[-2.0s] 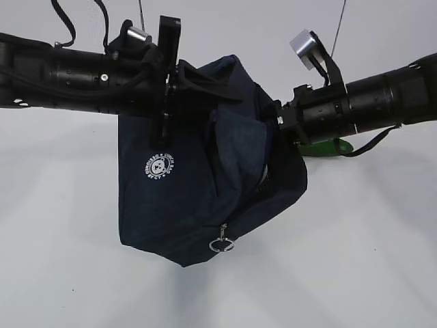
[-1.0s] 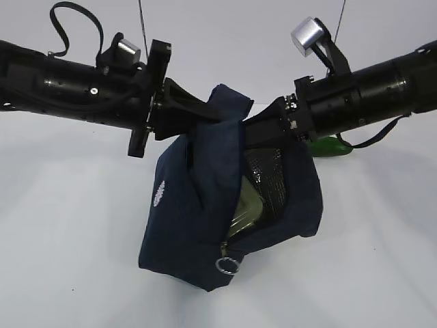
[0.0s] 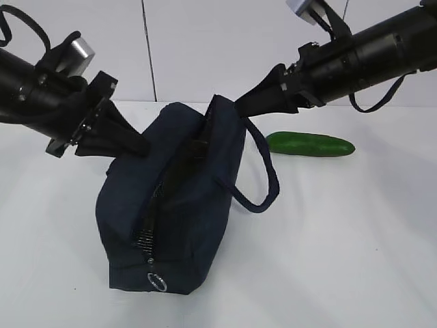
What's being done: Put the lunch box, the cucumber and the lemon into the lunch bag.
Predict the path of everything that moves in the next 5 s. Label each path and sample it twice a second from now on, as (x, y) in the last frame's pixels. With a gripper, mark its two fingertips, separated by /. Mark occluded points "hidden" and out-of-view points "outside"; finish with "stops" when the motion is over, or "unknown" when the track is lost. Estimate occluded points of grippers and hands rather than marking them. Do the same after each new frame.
navy lunch bag: (173, 198) (126, 196) (124, 195) (123, 195) (121, 194) (121, 193) (122, 194) (124, 194) (124, 193) (125, 186) (128, 177)
pale green lunch box: hidden (128, 200) (127, 199) (125, 198) (123, 196) (123, 196) (123, 196) (124, 195) (125, 193) (125, 188) (128, 180)
green cucumber: (309, 144) (309, 144) (309, 144) (309, 144) (309, 144) (309, 144) (309, 145) (307, 147) (302, 146) (283, 114) (247, 77)
robot's left gripper: (171, 155)/(172, 155) (121, 134)/(121, 134) (120, 133)/(120, 132) (119, 129)/(119, 128) (117, 126)/(117, 126) (116, 128)/(117, 127) (118, 131)/(118, 131) (121, 135)/(122, 135) (122, 133)/(122, 133) (126, 121)/(126, 121) (129, 109)/(129, 109)
robot's right gripper: (237, 109)/(251, 105) (241, 99)/(257, 99) (250, 120)/(265, 114) (294, 126)/(300, 108) (303, 142)/(307, 119) (304, 152)/(308, 130) (299, 154)/(306, 133) (298, 161)/(304, 141) (298, 160)/(303, 146) (277, 122)/(287, 114) (228, 71)/(239, 79)

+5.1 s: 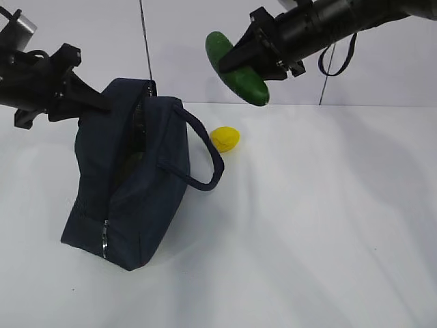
navy lunch bag: (128, 175) (134, 166) (137, 147) (140, 147) (142, 148) (143, 148) (145, 148) (138, 152) (127, 156) (119, 159) (118, 159)
pale green lunch box: (128, 178) (134, 170) (141, 158) (145, 159) (147, 161) (147, 162) (147, 163) (141, 163) (129, 165) (119, 166) (118, 167)
green cucumber: (237, 69) (182, 70) (163, 77) (174, 113) (167, 106) (159, 111) (158, 136) hidden hidden hidden hidden
robot's left gripper: (133, 107)/(133, 107) (135, 101)/(135, 100) (133, 86)/(134, 85) (142, 80)/(142, 79) (145, 80)/(145, 79) (149, 80)/(149, 80) (149, 81)/(149, 80) (147, 86)/(147, 85) (119, 99)/(120, 99) (116, 104)/(116, 103) (116, 104)/(116, 104)
robot's right gripper: (219, 68)/(231, 79) (163, 63)/(178, 81) (142, 70)/(159, 89) (155, 110)/(173, 123) (147, 99)/(164, 113) (131, 101)/(155, 114) (139, 114)/(164, 124) (147, 87)/(171, 89) (197, 94)/(218, 82) (217, 105)/(240, 92) (211, 126)/(236, 119)

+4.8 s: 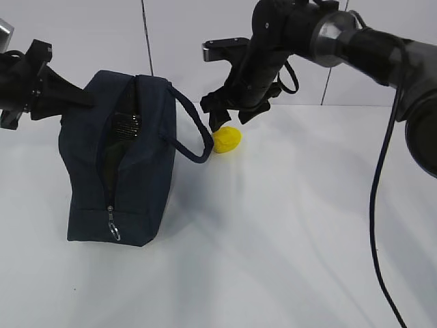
robot's right gripper: (213, 128)/(238, 120) (210, 116)/(235, 108) (236, 116)/(256, 99) (216, 116)/(243, 112) (212, 113)/(239, 112) (210, 116)/(238, 120) (207, 126)/(235, 132) (218, 128)/(246, 132) (231, 136)/(259, 137) (242, 96)/(269, 103) (231, 93)/(256, 102)

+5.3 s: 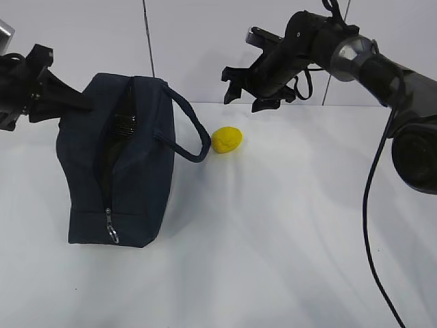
yellow lemon: (226, 139) (226, 139) (226, 139) (226, 140) (226, 140) (226, 139) (226, 139) (226, 139) (227, 138) (229, 136) (228, 123)
robot's right gripper: (226, 102)/(251, 109) (222, 113)/(246, 114) (218, 118)/(243, 118) (220, 132)/(245, 130) (225, 139)/(250, 136) (214, 113)/(239, 113) (216, 110)/(242, 111) (216, 120)/(241, 120) (218, 131)/(243, 131) (219, 135)/(241, 134) (221, 136)/(238, 135)

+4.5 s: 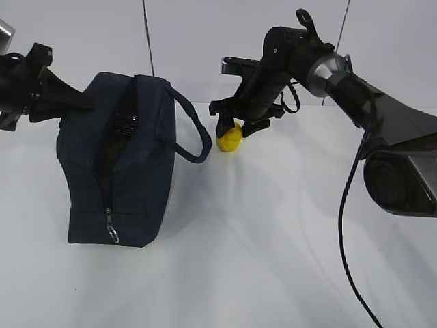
yellow lemon: (229, 137) (228, 123) (227, 110) (226, 96) (232, 81) (236, 69) (239, 78) (227, 73) (192, 42) (138, 52) (117, 90)
robot's left gripper: (115, 107)/(115, 107) (115, 107)/(115, 107) (115, 107)/(115, 107) (111, 103)/(111, 103) (111, 103)/(111, 102) (112, 104)/(112, 103) (112, 108)/(112, 107) (112, 110)/(112, 109) (111, 112)/(111, 112) (115, 114)/(115, 114) (117, 117)/(118, 117)
robot's right gripper: (219, 135)/(241, 134) (221, 136)/(239, 135) (222, 136)/(239, 136) (219, 94)/(237, 94) (213, 59)/(231, 61) (229, 64)/(248, 62) (234, 75)/(253, 73) (222, 55)/(242, 56) (183, 30)/(204, 36) (130, 41)/(154, 48) (110, 83)/(130, 87)

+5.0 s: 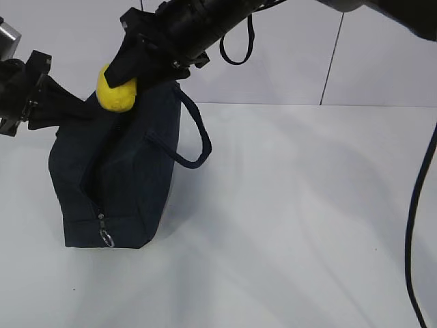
navy lunch bag: (113, 164) (117, 162) (120, 161) (121, 160) (120, 160) (118, 160) (116, 160) (114, 161) (119, 155) (124, 149) (129, 143)
yellow lemon: (117, 88) (126, 107) (133, 122) (134, 126) (132, 130) (124, 130) (121, 129) (119, 127) (122, 124) (126, 120) (130, 117)
robot's left gripper: (117, 117)/(117, 117) (118, 115)/(118, 115) (120, 113)/(120, 112) (120, 112)/(120, 112) (119, 111)/(119, 111) (118, 110)/(118, 110) (115, 109)/(115, 109) (112, 108)/(112, 107) (112, 108)/(112, 108) (113, 109)/(113, 109) (118, 92)/(118, 92)
robot's right gripper: (110, 80)/(130, 84) (110, 110)/(128, 111) (128, 121)/(144, 117) (128, 129)/(146, 119) (123, 115)/(141, 105) (144, 86)/(171, 84) (146, 67)/(178, 73) (142, 87)/(174, 97) (136, 106)/(154, 112) (145, 109)/(146, 109) (157, 84)/(159, 84)

